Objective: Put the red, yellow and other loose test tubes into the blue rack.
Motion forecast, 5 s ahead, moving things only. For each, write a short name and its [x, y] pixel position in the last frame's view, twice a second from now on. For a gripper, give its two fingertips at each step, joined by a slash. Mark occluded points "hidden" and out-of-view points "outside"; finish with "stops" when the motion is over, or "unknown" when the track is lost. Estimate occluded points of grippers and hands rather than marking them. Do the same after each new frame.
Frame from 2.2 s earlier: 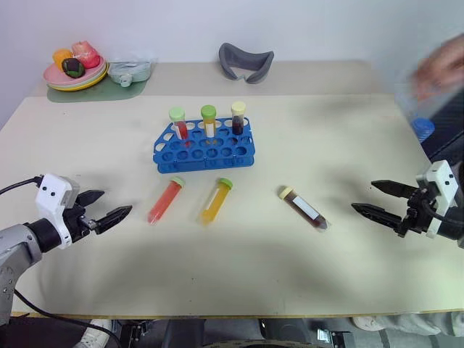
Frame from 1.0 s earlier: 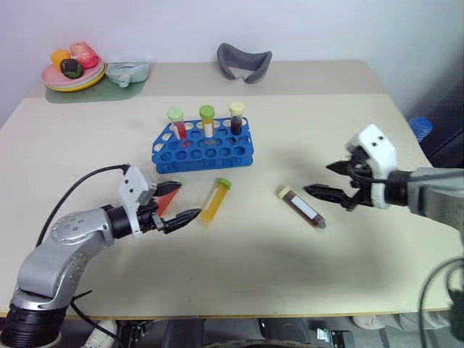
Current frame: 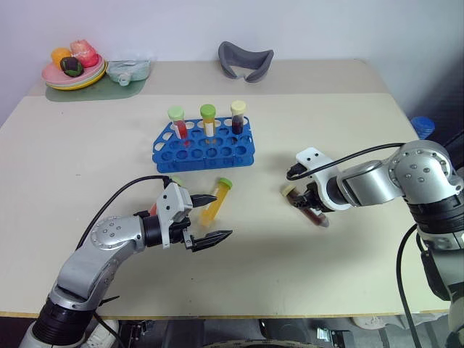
dark brown test tube with cream cap: [305, 206] [284, 182] [258, 152] [238, 128] [242, 129] [240, 130] [238, 130] [238, 131] [238, 133] [239, 136] [240, 141]
left gripper: [217, 198]/[233, 231] [201, 184]/[221, 212] [182, 166]/[208, 188] [167, 152]/[198, 170] [171, 159]/[200, 177] [171, 168]/[198, 186] stops
right gripper: [294, 204]/[307, 196] [274, 177]/[287, 171] [249, 145]/[264, 141] [230, 119]/[246, 116] [234, 118]/[250, 116] [230, 120]/[247, 117] [227, 122]/[245, 118] [227, 123]/[245, 119] [229, 125]/[246, 121] [230, 129]/[247, 124] [233, 131]/[254, 124]

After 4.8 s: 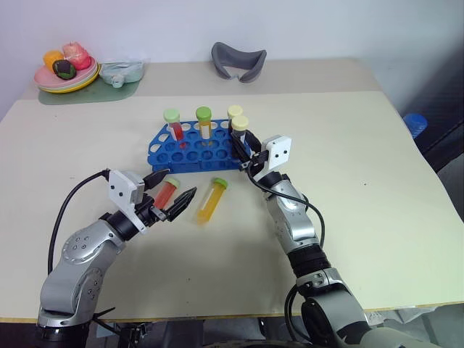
dark brown test tube with cream cap: [239, 139] [241, 144] [242, 145] [240, 145] [244, 145] [244, 145] [244, 145] [248, 145] stops
yellow test tube with green cap: [212, 201] [215, 200] [216, 200] [214, 200] [211, 193] [207, 191] [195, 191] [201, 120] [220, 124] [221, 134] [221, 135]
blue test tube rack: [201, 147] [203, 147] [205, 146] [203, 146] [207, 146] [207, 146] [207, 146] [211, 146] stops
left gripper: [170, 169]/[196, 187] [175, 164]/[203, 184] [197, 175]/[220, 194] [205, 194]/[224, 206] [207, 191]/[217, 198] [202, 188]/[213, 196] [190, 187]/[202, 196] [191, 119]/[212, 125] [211, 121]/[231, 127] [213, 131]/[230, 136] [214, 132]/[232, 137]
right gripper: [231, 133]/[247, 130] [238, 126]/[266, 112] [253, 152]/[277, 128] [244, 203]/[256, 166] [237, 209]/[249, 172] [235, 209]/[248, 171] [236, 210]/[249, 172] [237, 198]/[252, 163] [246, 193]/[265, 167] stops

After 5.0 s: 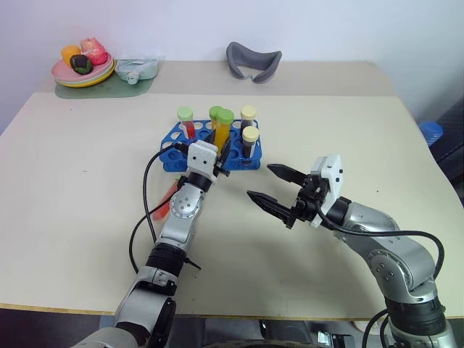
yellow test tube with green cap: [221, 134] [215, 146] stops
red test tube with pale green cap: [169, 199] [169, 199] [169, 199] [167, 200] [164, 200] [160, 200] [152, 200] [146, 141] [175, 131] [183, 134] [181, 138]
left gripper: [215, 131]/[231, 137] [203, 136]/[240, 143] [170, 132]/[205, 153] [160, 157]/[189, 174] [155, 179]/[179, 192] [154, 187]/[171, 197] [149, 191]/[162, 199] [135, 133]/[156, 136] [165, 122]/[184, 124] [174, 127]/[193, 128] [171, 131]/[190, 133]
right gripper: [246, 191]/[267, 165] [244, 192]/[265, 166] [249, 192]/[268, 164] [238, 195]/[255, 166] [229, 196]/[245, 167] [227, 195]/[244, 165] [225, 195]/[242, 165] [227, 189]/[244, 160] [225, 184]/[244, 156] [235, 188]/[254, 159] [235, 189]/[254, 159]

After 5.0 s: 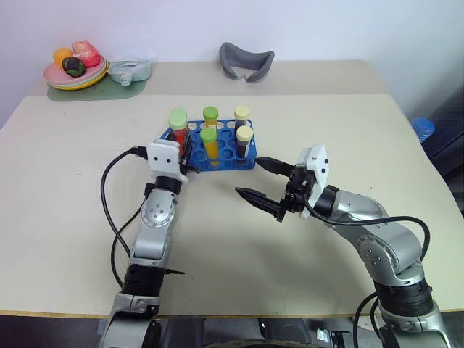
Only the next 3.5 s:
red test tube with pale green cap: [181, 138] [179, 138] [177, 138] [177, 138] [179, 142] [183, 149] stops
left gripper: [171, 131]/[190, 133] [169, 132]/[187, 133] [167, 132]/[185, 133] [166, 133]/[184, 133] [168, 135]/[189, 136] [155, 139]/[190, 146] [104, 163]/[138, 174] [75, 183]/[112, 191]
right gripper: [235, 189]/[254, 159] [234, 189]/[253, 160] [234, 190]/[252, 160] [233, 190]/[252, 160] [233, 190]/[252, 161] [241, 190]/[260, 161] [280, 188]/[299, 163] [302, 184]/[322, 162]

